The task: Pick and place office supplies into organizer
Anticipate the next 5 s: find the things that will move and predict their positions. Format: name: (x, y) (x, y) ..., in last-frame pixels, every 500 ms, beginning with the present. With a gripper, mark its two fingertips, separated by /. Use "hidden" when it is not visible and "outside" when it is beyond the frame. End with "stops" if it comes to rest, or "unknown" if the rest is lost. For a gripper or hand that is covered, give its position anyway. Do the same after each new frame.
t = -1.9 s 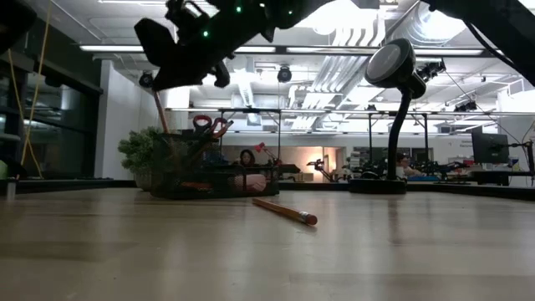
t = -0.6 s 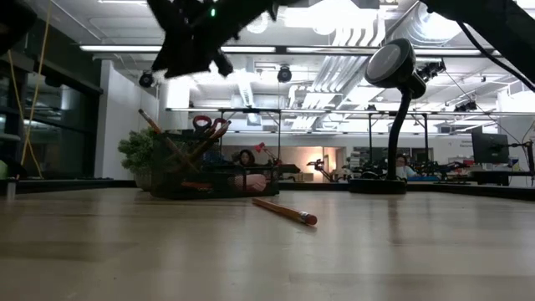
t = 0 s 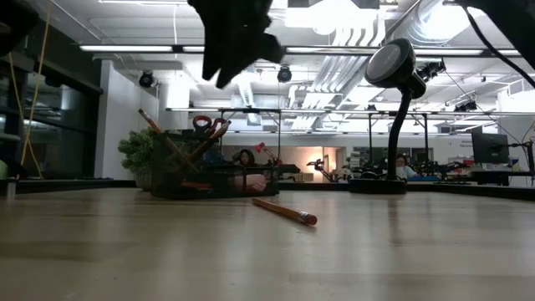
orange pencil: (284, 212) (284, 212) (284, 212) (284, 212) (284, 212) (284, 212) (284, 212) (282, 211) (275, 210) (268, 210) (258, 203)
robot's right gripper: (204, 77)/(215, 84) (235, 125)/(254, 130) (252, 139)/(273, 144) (274, 171)/(304, 174) (299, 193)/(317, 193) (302, 194)/(318, 194) (307, 213)/(323, 212) (304, 213)/(320, 212) (298, 229)/(312, 228) (294, 224)/(295, 224) (300, 208)/(301, 208)

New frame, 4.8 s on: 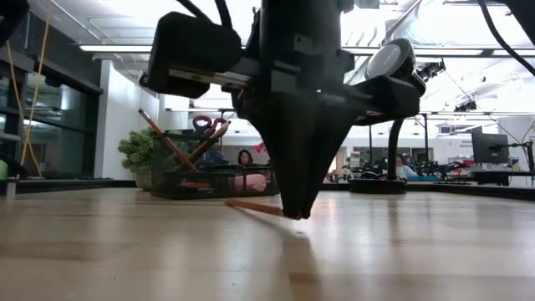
orange pencil: (264, 209) (250, 194) (235, 179) (222, 174) (209, 173) (196, 170) (184, 169) (167, 167) (145, 157) (116, 135) (124, 109)
robot's left gripper: outside outside outside (8, 75)/outside (45, 74)/(40, 59) (80, 101)/(73, 88) (109, 90)/(94, 92) (134, 120)/(117, 124) (154, 150)/(82, 171) (174, 160)/(128, 183) (133, 197)/(130, 198)
robot's right gripper: (298, 212)/(298, 212) (294, 188)/(294, 188) (276, 146)/(276, 146) (265, 142)/(265, 142) (244, 136)/(244, 136) (242, 135)/(242, 135) (238, 129)/(238, 129) (224, 124)/(224, 124) (210, 96)/(210, 96) (174, 64)/(174, 64) (161, 21)/(161, 21)

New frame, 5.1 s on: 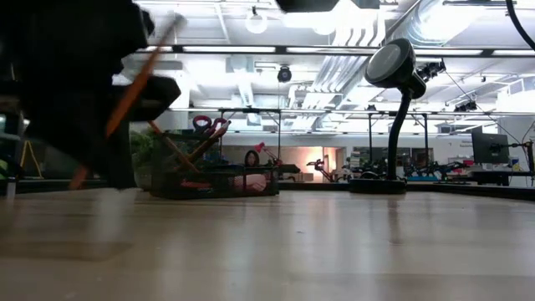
orange pencil: (125, 103) (222, 31) (233, 29) (245, 28) (234, 41) (217, 58) (201, 74) (201, 90) (202, 93) (202, 93) (198, 102)
robot's left gripper: (130, 188)/(130, 188) (201, 82)/(201, 82) (239, 69)/(239, 69) (251, 45)/(251, 45) (260, 72)/(260, 72) (241, 72)/(241, 72) (218, 82)/(218, 82) (219, 101)/(219, 101) (220, 104)/(220, 104) (219, 104)/(219, 104) (216, 113)/(216, 113)
robot's right gripper: outside outside outside outside outside outside outside outside outside outside outside/(270, 1)

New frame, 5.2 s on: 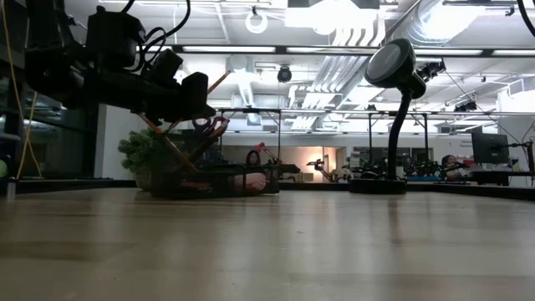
orange pencil: (197, 104) (199, 135) (237, 152) (275, 174) (279, 175) stops
robot's left gripper: (215, 114)/(215, 114) (213, 115)/(216, 114) (214, 119)/(215, 119) (214, 121)/(215, 121) (217, 107)/(217, 107) (223, 91)/(225, 89) (219, 33)/(221, 29) outside (187, 8)/(188, 7) (181, 21)/(182, 20) (183, 18)/(183, 18)
robot's right gripper: outside outside outside outside (268, 2)/(276, 8) (273, 6)/(279, 11) (278, 40)/(281, 42) (279, 94)/(278, 96) (292, 123)/(287, 122) (286, 140)/(283, 140) (282, 141)/(277, 142)

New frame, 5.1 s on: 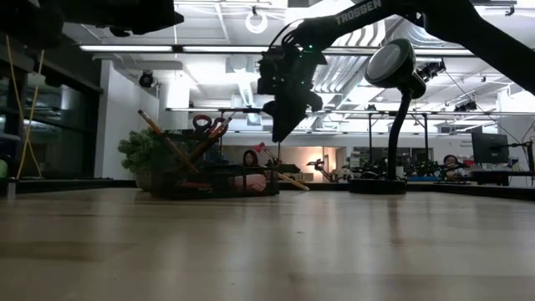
orange pencil: (279, 175) (279, 175) (279, 175) (290, 180) (266, 121) (223, 96) (181, 91) (187, 123) (191, 131) (181, 128) (171, 139)
robot's left gripper: (183, 17)/(184, 17) (183, 17)/(184, 17) (184, 16)/(185, 15) (185, 18)/(186, 18) (178, 9)/(178, 9) outside outside outside stops
robot's right gripper: (280, 141)/(276, 141) (274, 148)/(265, 148) (277, 177)/(269, 176) (277, 180)/(276, 179) (258, 131)/(258, 130) (195, 37)/(196, 38) (169, 65)/(170, 66) (178, 105)/(178, 106) (175, 118)/(177, 120) (178, 114)/(181, 119) (204, 104)/(207, 110)

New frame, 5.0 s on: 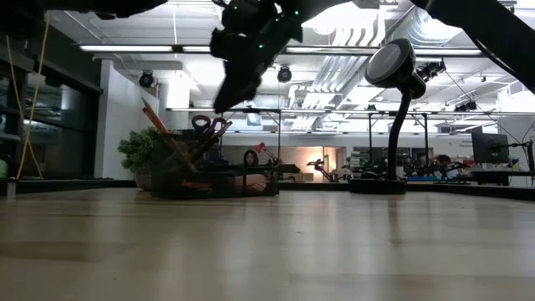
robot's left gripper: outside (146, 14)/(146, 14) outside (124, 4)/(124, 4) (131, 32)/(131, 32) (133, 50)/(132, 50) stops
robot's right gripper: (209, 105)/(211, 110) (254, 113)/(253, 113) (280, 94)/(280, 94) (361, 88)/(361, 88) (414, 72)/(414, 72) (389, 53)/(389, 53) (412, 23)/(412, 23) (421, 49)/(421, 49) (420, 75)/(420, 75) stops

